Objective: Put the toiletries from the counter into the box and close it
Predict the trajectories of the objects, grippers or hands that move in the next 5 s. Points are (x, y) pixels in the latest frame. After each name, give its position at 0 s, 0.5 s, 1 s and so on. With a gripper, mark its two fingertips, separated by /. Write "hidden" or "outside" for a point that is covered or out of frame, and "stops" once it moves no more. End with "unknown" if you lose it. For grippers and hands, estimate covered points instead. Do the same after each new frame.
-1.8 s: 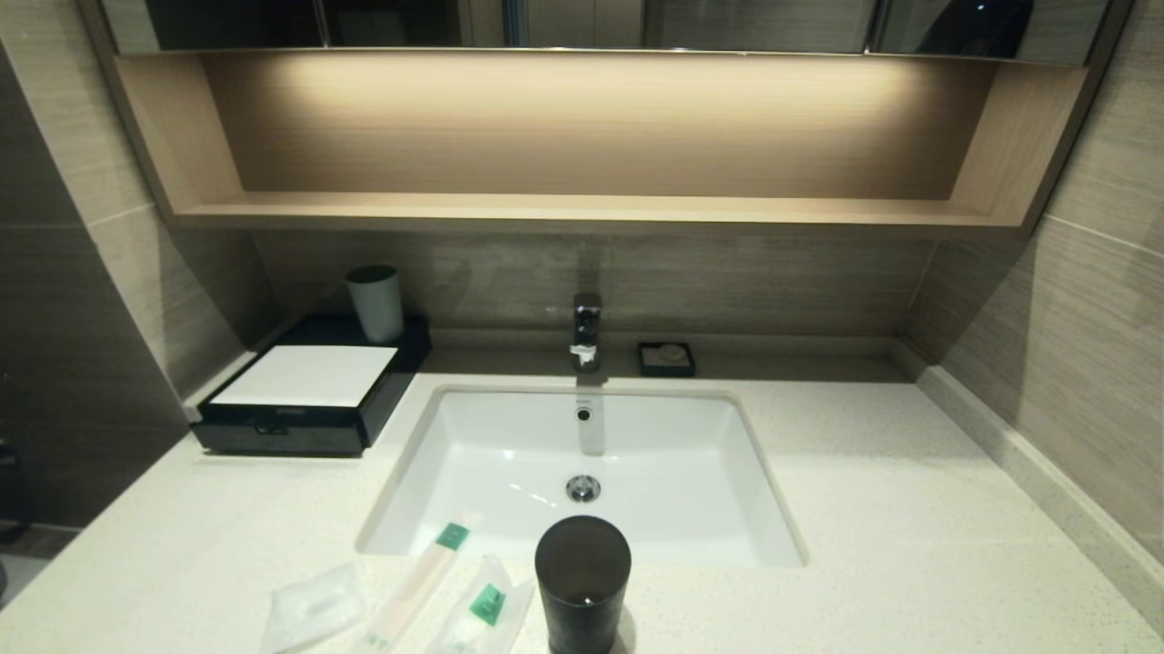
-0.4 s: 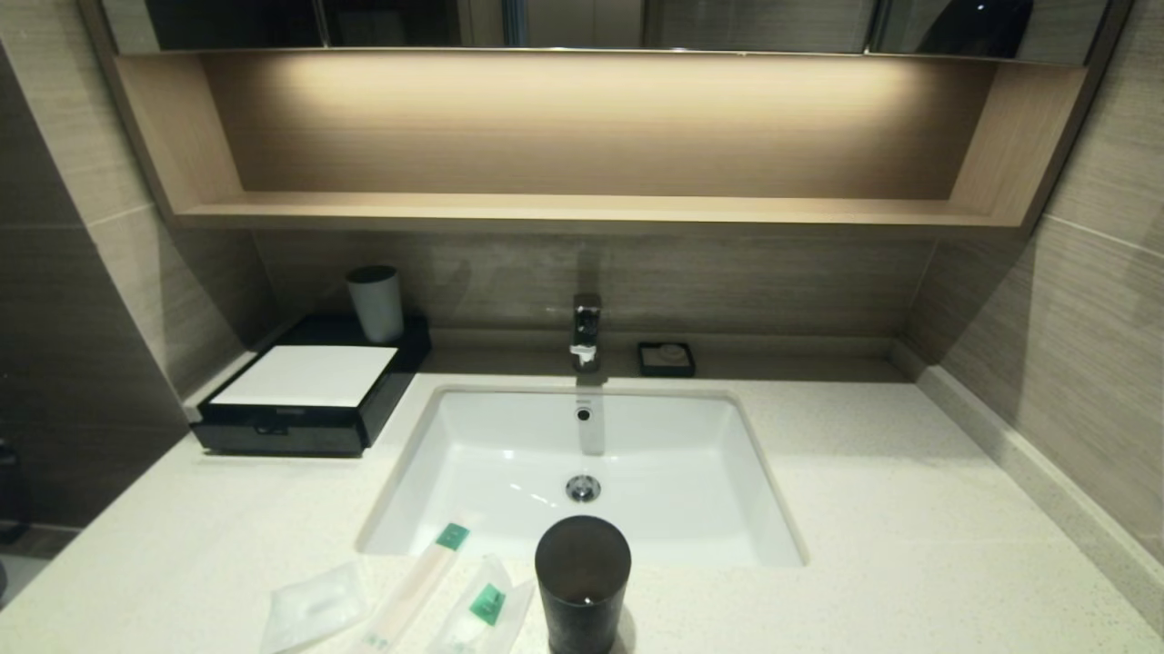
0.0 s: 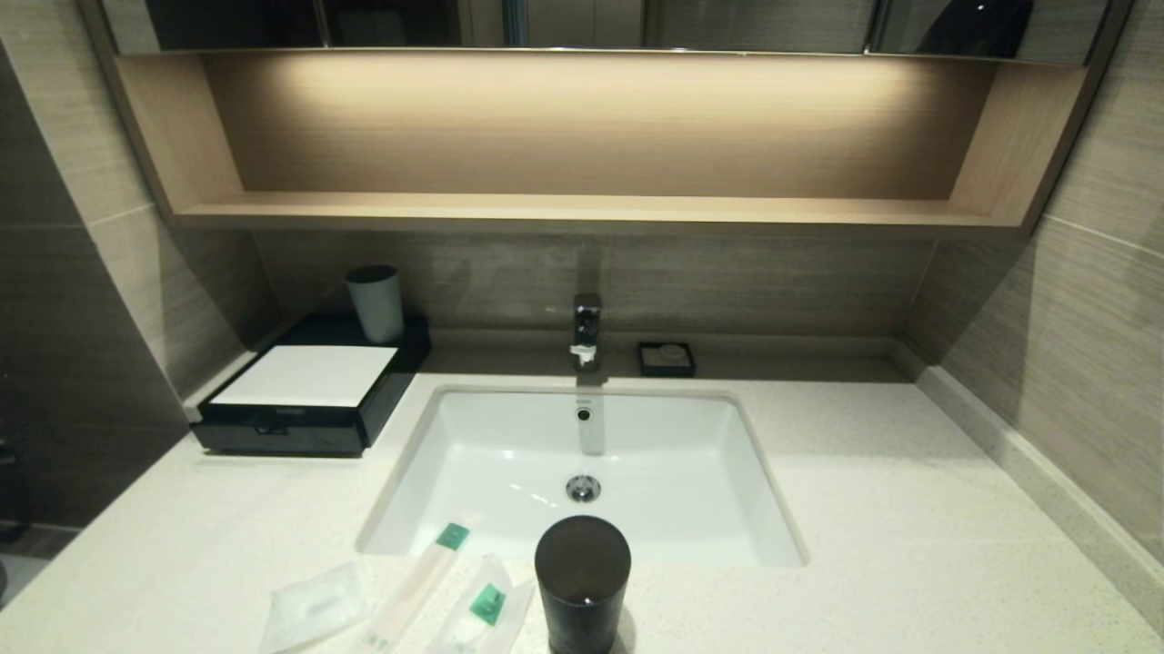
robot's left gripper: outside outside outside outside (27, 535)/(31, 535) (126, 484)/(130, 484) (188, 483)/(191, 483) (227, 454)/(230, 454) (235, 428)/(237, 428) (215, 425)/(218, 425) (235, 422)/(238, 422)

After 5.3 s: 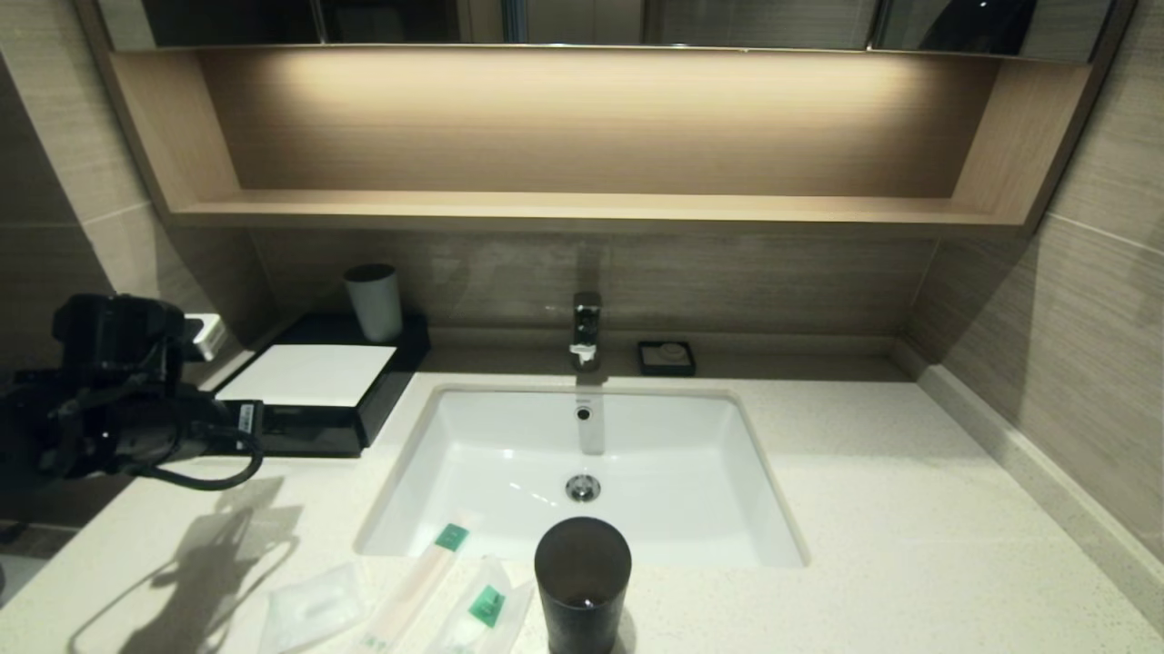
robot's left gripper: (241, 427)/(243, 427) (242, 422)/(244, 422) (247, 433)/(249, 433) (255, 433)/(257, 432) (263, 433)/(265, 433) (269, 431)/(271, 431) (270, 427)/(272, 427) (272, 425)/(274, 425) stops

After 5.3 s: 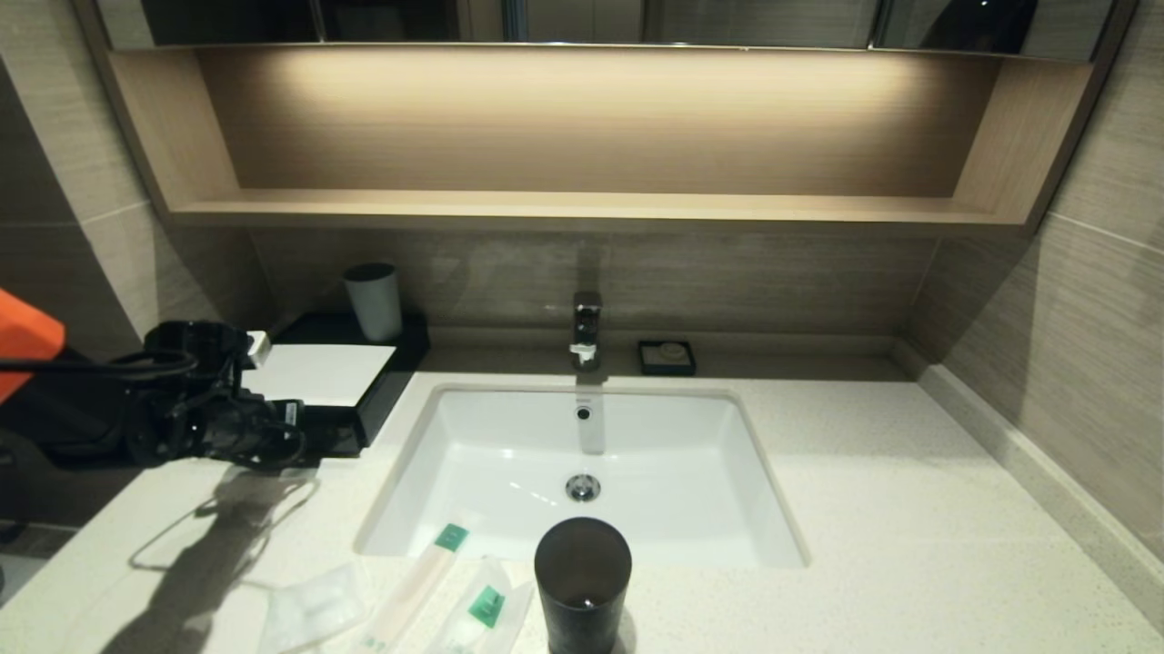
black box drawer: (309, 394) (309, 395) (308, 396) (307, 397) (304, 401) (300, 406) (296, 411) (291, 417) (285, 424) (279, 431) (277, 434)
robot's left gripper: (281, 424)/(283, 424) (281, 423)/(283, 423) (281, 426)/(283, 426) (278, 432)/(280, 432) (275, 438)/(277, 438) (272, 443)/(274, 442) (266, 448)/(268, 448) (263, 455)/(265, 455) (257, 463)/(259, 464) (250, 470)/(252, 470) (244, 471)/(246, 471)

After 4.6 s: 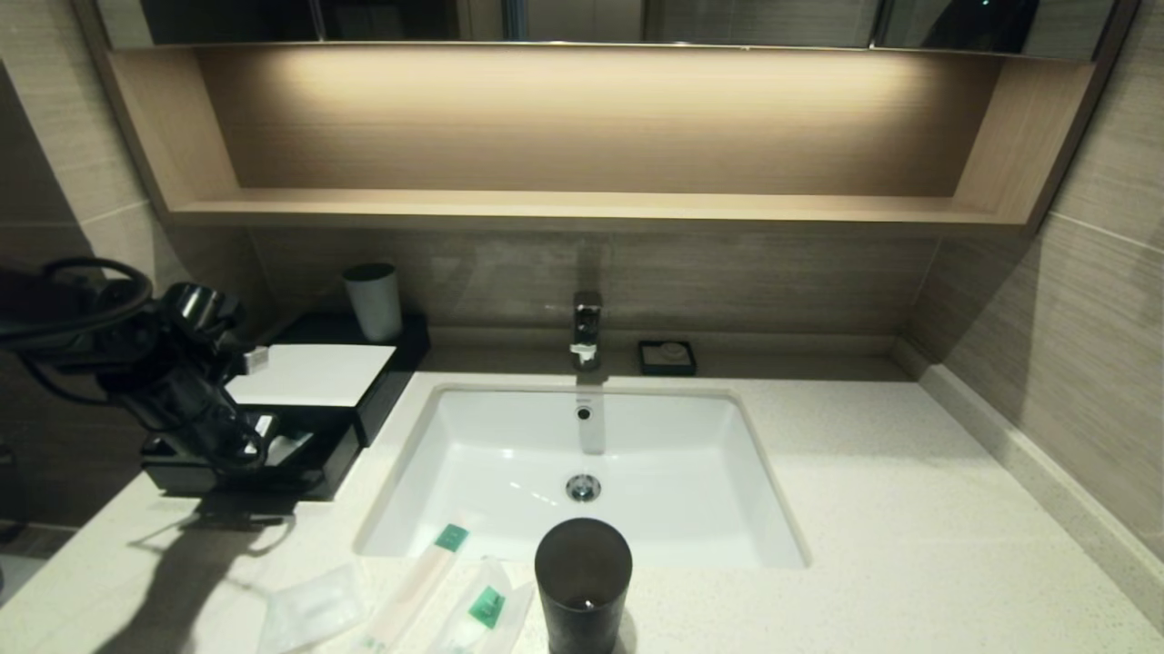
black box drawer: (278, 432) (276, 434) (276, 434) (276, 434) (276, 434) (276, 434) (276, 434) (276, 434) (276, 434) (270, 443) (262, 453)
robot's left gripper: (248, 471)/(251, 471) (242, 471)/(244, 471) (236, 478)/(239, 478) (232, 446)/(234, 447) (243, 445)/(245, 445) (251, 453)/(254, 453) (249, 459)/(251, 459) (248, 468)/(251, 468) (244, 476)/(246, 476) (229, 486)/(232, 486) (219, 500)/(221, 500)

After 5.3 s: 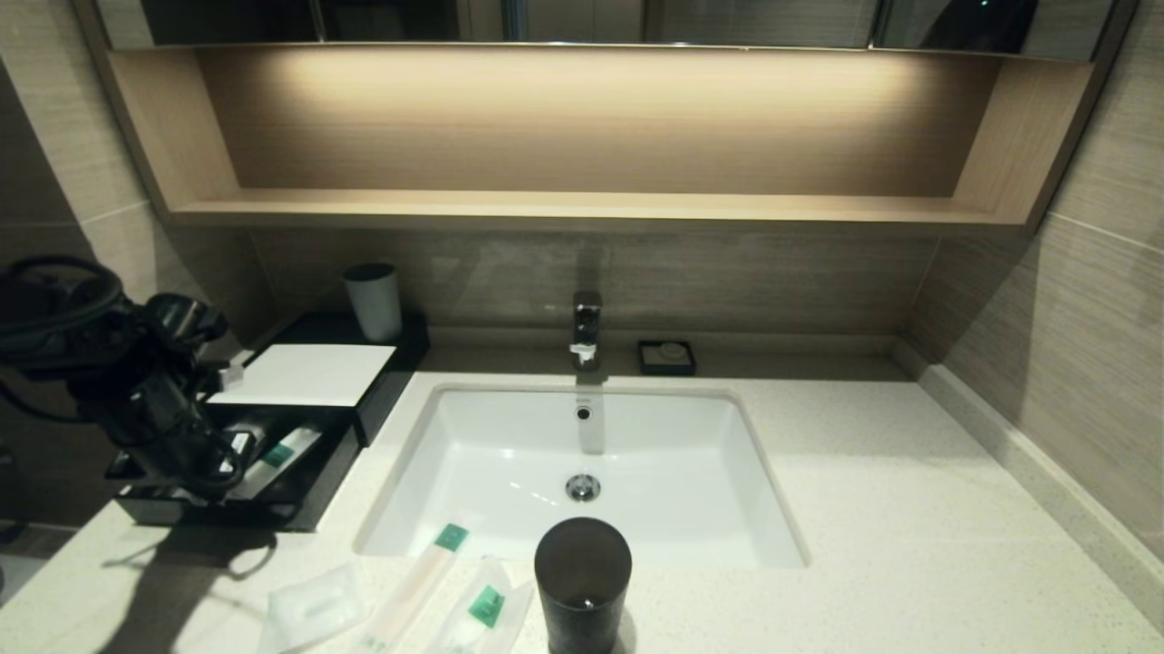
robot's left gripper: (215, 498)/(218, 498) (214, 466)/(217, 466) (254, 410)/(257, 410) (296, 391)/(298, 391) (318, 454)/(325, 456) (320, 493)/(363, 522) (368, 467)/(420, 509) (402, 482)/(453, 535) (427, 490)/(478, 545) (434, 492)/(487, 544) (431, 503)/(486, 552)

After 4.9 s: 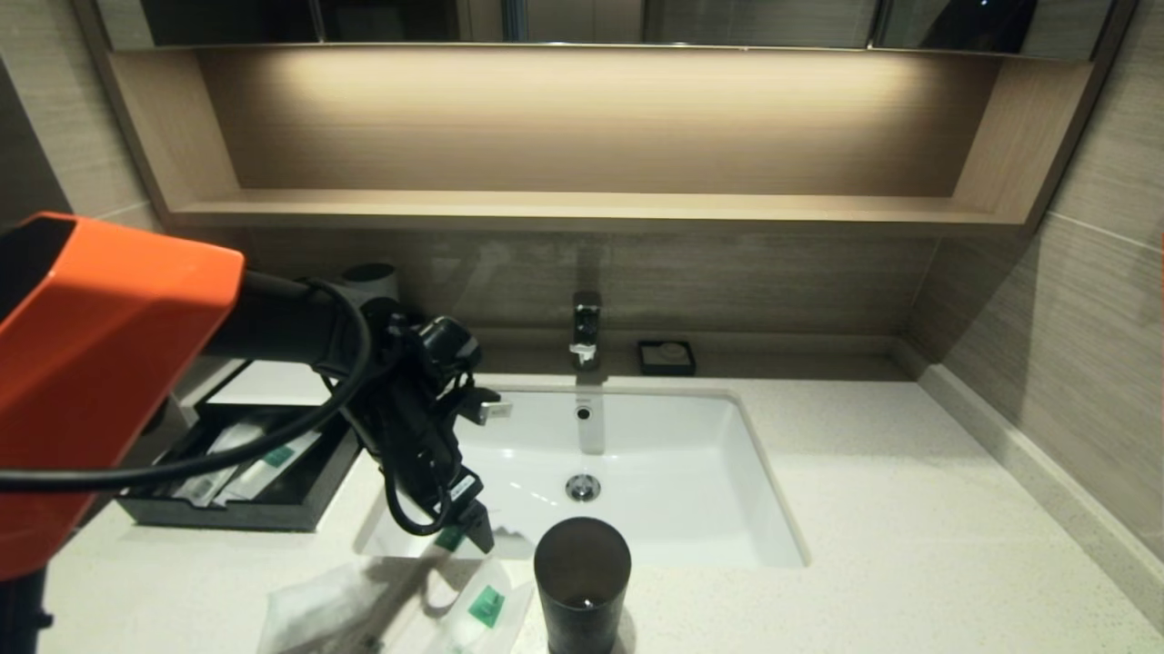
long toothbrush packet with green label: (416, 587) (416, 587) (416, 587) (416, 587) (416, 587) (416, 587) (414, 578) (412, 555) (410, 533) (370, 490) (324, 458)
robot's left gripper: (432, 502)/(486, 551) (427, 506)/(481, 555) (424, 510)/(479, 558) (424, 515)/(478, 563) (424, 517)/(477, 566) (424, 528)/(463, 564) (436, 540)/(447, 550) (444, 536)/(447, 540) (449, 511)/(450, 512) (421, 457)/(423, 458) (326, 404)/(328, 404)

